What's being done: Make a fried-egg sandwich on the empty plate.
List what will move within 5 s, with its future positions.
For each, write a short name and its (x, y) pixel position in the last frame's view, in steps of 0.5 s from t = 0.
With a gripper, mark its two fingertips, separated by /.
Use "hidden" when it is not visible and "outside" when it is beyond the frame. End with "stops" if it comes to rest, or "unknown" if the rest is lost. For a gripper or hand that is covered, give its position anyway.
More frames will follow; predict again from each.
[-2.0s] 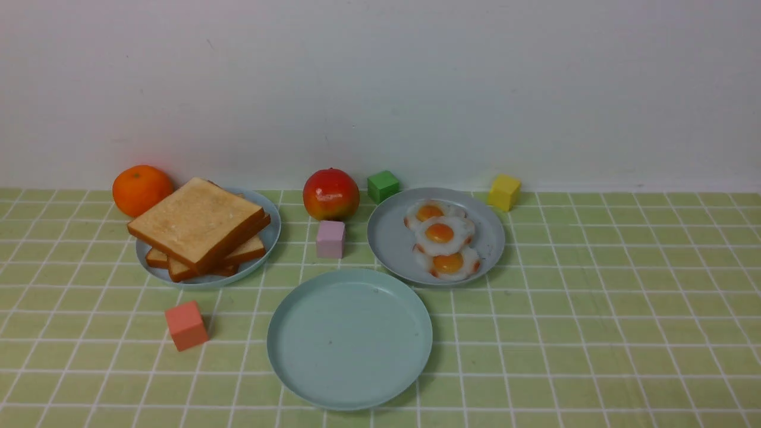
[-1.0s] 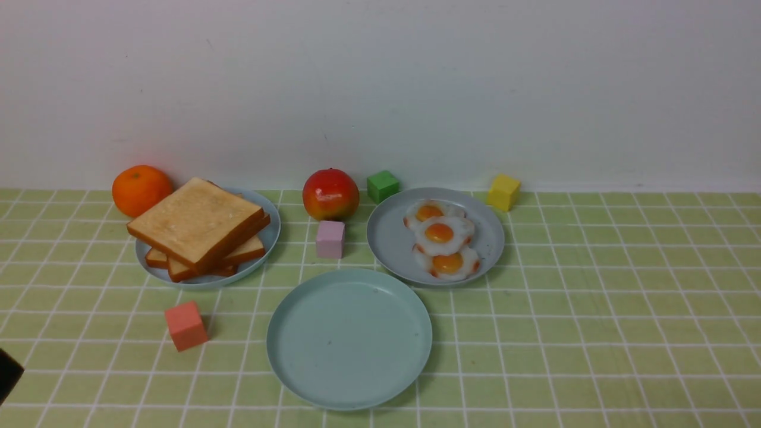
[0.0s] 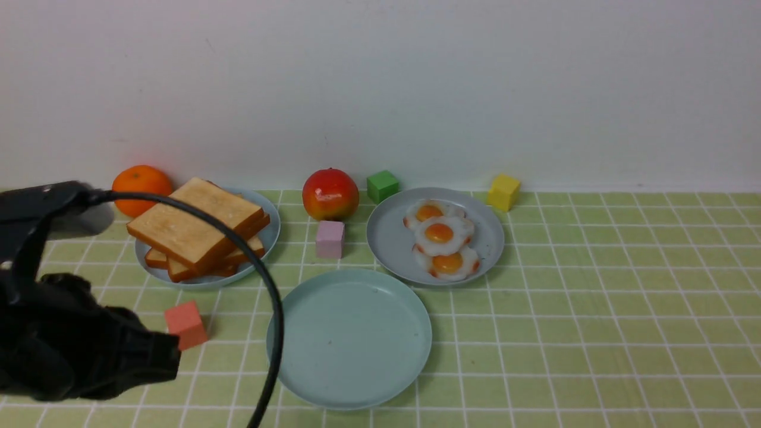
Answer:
toast slice: (196, 224) (196, 224) (196, 224) (196, 224) (227, 235) (307, 266) (345, 310) (354, 336) stops
robot's left gripper: (164, 366)/(164, 366) (207, 268)/(207, 268) (197, 222)/(221, 236) (203, 233)/(230, 254) (212, 241)/(213, 241) (303, 250)/(304, 251) (363, 333)/(364, 335) (353, 328)/(373, 357) (308, 223)/(308, 223) (186, 318)/(186, 318) (201, 316)/(201, 316)
robot's right gripper: outside outside outside outside outside outside outside outside (652, 289)/(676, 287) (517, 242)/(538, 248) (461, 205)/(487, 217)

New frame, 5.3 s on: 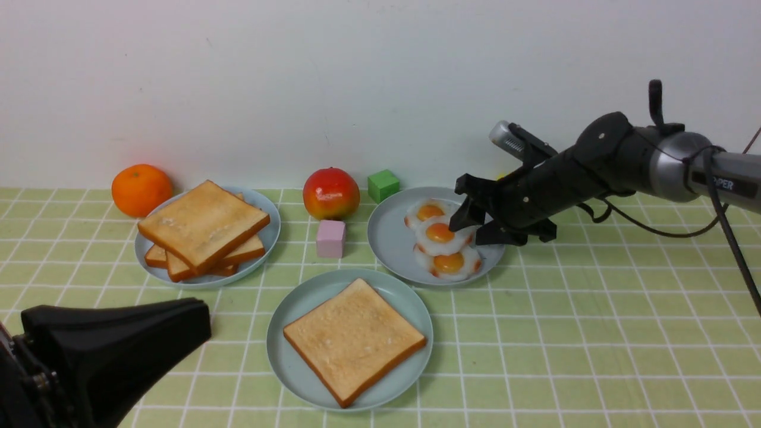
fried egg: (442, 234) (442, 234) (441, 234) (439, 211) (386, 266) (351, 318) (351, 328) (363, 342) stops
robot's left gripper: (202, 318)/(202, 318) (202, 318)/(202, 318) (202, 318)/(202, 318) (202, 321)/(202, 321) (149, 315)/(150, 316) (117, 314)/(118, 314) (117, 314)/(118, 314) (146, 343)/(148, 344) (211, 267)/(211, 267) (220, 219)/(239, 228) (220, 225)/(244, 244)
robot's right gripper: (452, 224)/(476, 236) (450, 219)/(473, 233) (455, 222)/(471, 232) (456, 199)/(461, 203) (401, 240)/(407, 242) (361, 287)/(367, 289) (357, 296)/(370, 301) (502, 279)/(524, 279) (724, 239)/(725, 238) outside outside

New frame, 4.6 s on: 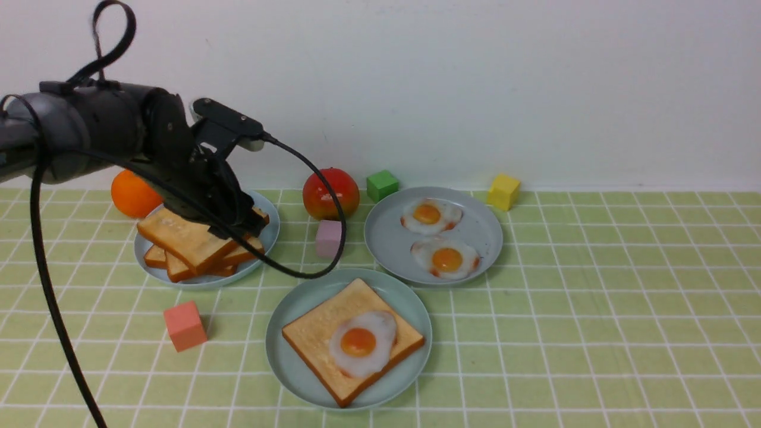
toast slice: (203, 226) (204, 222) (196, 208) (313, 303) (353, 325) (354, 328) stops
robot's left gripper: (217, 218)/(243, 232) (221, 228)/(242, 243) (225, 205)/(231, 209) (347, 315)/(353, 322) (382, 328)/(388, 335) (375, 322)/(393, 344) (342, 235)/(364, 246) (96, 353)/(96, 353) outside outside outside

